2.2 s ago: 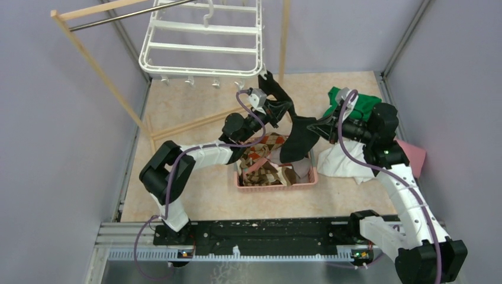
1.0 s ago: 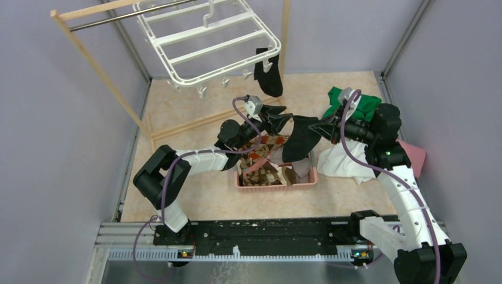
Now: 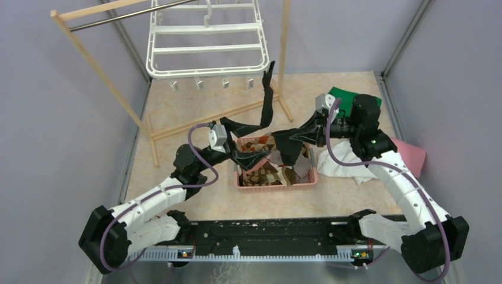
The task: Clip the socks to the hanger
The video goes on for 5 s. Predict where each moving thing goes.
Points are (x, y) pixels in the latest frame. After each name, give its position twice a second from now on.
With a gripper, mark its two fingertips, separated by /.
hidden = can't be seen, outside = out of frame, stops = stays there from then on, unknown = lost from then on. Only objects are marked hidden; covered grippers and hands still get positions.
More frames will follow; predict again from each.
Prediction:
black sock: (267, 96) (252, 95) (236, 100) (222, 105) (216, 106) (219, 108) (226, 108) (238, 106) (250, 102) (258, 96) (258, 95)
black sock: (288, 145) (275, 145) (273, 144) (270, 144) (270, 145) (269, 145) (268, 146) (258, 151) (246, 156) (239, 158) (236, 155)
robot's left gripper: (261, 127)/(270, 150) (264, 130)/(270, 145) (263, 130)/(268, 144) (263, 129)/(266, 139) (263, 131)/(265, 138) (264, 131)/(266, 137) (265, 132)/(266, 135) (261, 136)/(261, 136) (242, 146)/(242, 146) (241, 145)/(241, 145) (239, 141)/(239, 141)
robot's right gripper: (289, 135)/(289, 135) (279, 130)/(279, 129) (276, 130)/(276, 129) (275, 131)/(275, 130) (274, 131)/(274, 130) (273, 131)/(273, 130) (273, 131)/(273, 131) (274, 137)/(272, 124) (273, 133)/(273, 111) (256, 121)/(257, 98) (247, 99)/(253, 81)

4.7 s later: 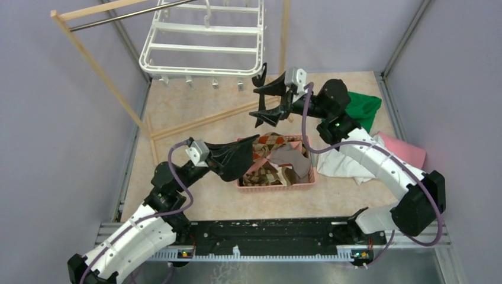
black sock: (260, 93) (257, 96) (252, 97) (252, 98) (252, 99) (251, 100) (251, 100) (249, 100) (248, 99) (253, 97) (258, 95)
black sock: (236, 159) (235, 152) (234, 145) (234, 144) (234, 143) (236, 142) (238, 141) (239, 141) (239, 141) (235, 143) (232, 145)
robot's left gripper: (239, 143)/(239, 143) (240, 138)/(240, 138) (235, 128)/(235, 128) (236, 127)/(236, 127) (237, 127)/(237, 127) (241, 125)/(241, 125) (243, 124)/(243, 124) (244, 124)/(244, 124) (243, 124)/(243, 124) (235, 128)/(235, 128) (235, 129)/(235, 129)
robot's right gripper: (249, 111)/(253, 91) (243, 97)/(250, 79) (234, 96)/(242, 79) (234, 92)/(244, 75) (233, 97)/(243, 78) (230, 99)/(240, 79) (222, 94)/(234, 76) (215, 96)/(227, 79) (219, 94)/(234, 77) (228, 100)/(241, 79) (228, 97)/(241, 78)

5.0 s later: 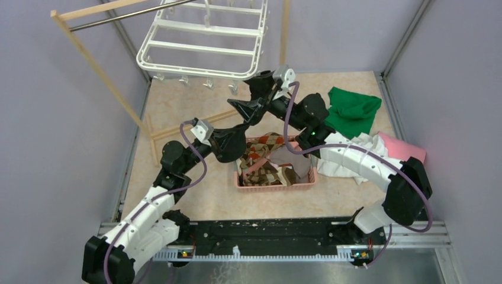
black sock: (231, 144) (233, 142) (235, 137) (234, 139) (232, 143) (233, 141) (234, 138) (236, 138) (237, 137) stops
robot's left gripper: (235, 129)/(235, 129) (239, 122)/(239, 122) (241, 121)/(241, 121) (236, 124)/(236, 124) (235, 127)/(235, 127) (239, 124)/(239, 124) (240, 122)/(240, 122) (242, 122)/(242, 122) (243, 119)/(243, 119) stops
robot's right gripper: (228, 99)/(241, 79) (223, 96)/(237, 77) (225, 92)/(242, 76) (231, 100)/(245, 78) (231, 99)/(244, 78) (228, 100)/(243, 82) (221, 96)/(235, 77) (216, 99)/(231, 79) (217, 99)/(232, 81) (219, 104)/(237, 88) (219, 102)/(239, 88)

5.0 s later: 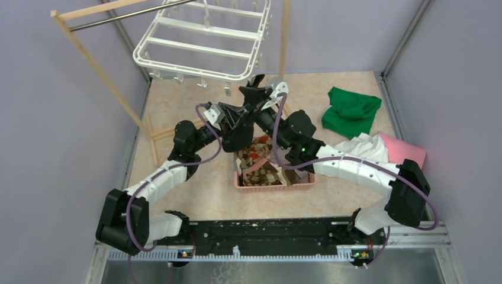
black sock: (238, 133) (238, 133) (238, 134) (239, 134) (239, 134) (239, 134) (239, 133) (237, 131) (235, 129) (233, 126) (230, 124)
robot's left gripper: (244, 118)/(244, 118) (245, 118)/(245, 118) (245, 119)/(245, 119) (245, 119)/(245, 119) (246, 119)/(246, 119) (246, 119)/(246, 119) (245, 119)/(245, 119) (238, 127)/(238, 127) (237, 125)/(237, 125) (236, 124)/(236, 124) (233, 110)/(233, 110)
robot's right gripper: (219, 102)/(238, 88) (211, 95)/(230, 82) (210, 92)/(225, 80) (210, 89)/(222, 78) (211, 88)/(221, 78) (213, 84)/(218, 79) (215, 86)/(219, 81) (221, 86)/(224, 82) (225, 91)/(227, 86) stops

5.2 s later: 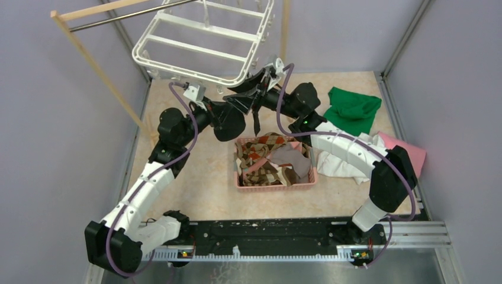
robot's right gripper: (223, 96)/(227, 87) (220, 99)/(225, 84) (218, 100)/(224, 82) (215, 98)/(222, 81) (212, 95)/(219, 77) (212, 95)/(219, 77) (209, 93)/(216, 75) (209, 91)/(217, 73) (209, 88)/(216, 74) (211, 84)/(214, 79) (211, 89)/(213, 84)

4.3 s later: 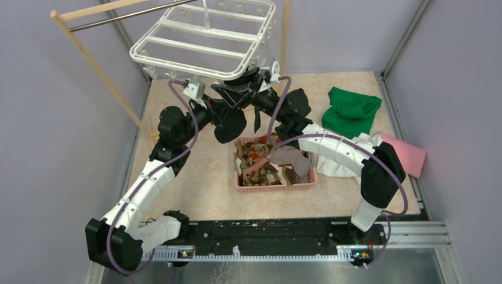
black sock: (254, 100) (252, 102) (249, 105) stops
black sock: (230, 124) (227, 126) (225, 128) (222, 129) (221, 128) stops
robot's left gripper: (232, 100)/(232, 100) (231, 101)/(231, 101) (226, 106)/(226, 106) (222, 109)/(222, 109) (218, 111)/(218, 111) (217, 108)/(217, 108) stops
robot's right gripper: (211, 84)/(215, 77) (211, 85)/(214, 80) (211, 91)/(213, 86) (213, 91)/(215, 86) stops

